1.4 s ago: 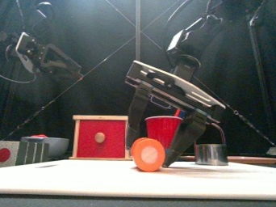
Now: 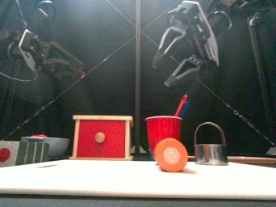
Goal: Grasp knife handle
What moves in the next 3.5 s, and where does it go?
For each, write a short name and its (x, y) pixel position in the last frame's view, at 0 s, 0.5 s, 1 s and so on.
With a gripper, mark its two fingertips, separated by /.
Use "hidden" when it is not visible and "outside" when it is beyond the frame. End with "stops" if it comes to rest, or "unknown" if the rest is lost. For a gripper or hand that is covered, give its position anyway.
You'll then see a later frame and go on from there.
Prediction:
orange toy carrot: (171, 155) (167, 155) (163, 154) stops
left gripper: (83, 65)/(84, 76) (84, 61)/(85, 72) (85, 57)/(86, 69) (85, 56)/(86, 68) (84, 57)/(86, 69) (82, 61)/(84, 73) (80, 66)/(82, 77) (79, 69)/(81, 79)
right gripper: (154, 67)/(166, 85) (164, 56)/(171, 74) (174, 46)/(175, 63) (179, 55)/(182, 70) (180, 78)/(190, 92) (178, 89)/(191, 102) (172, 89)/(187, 99) (167, 92)/(183, 103)

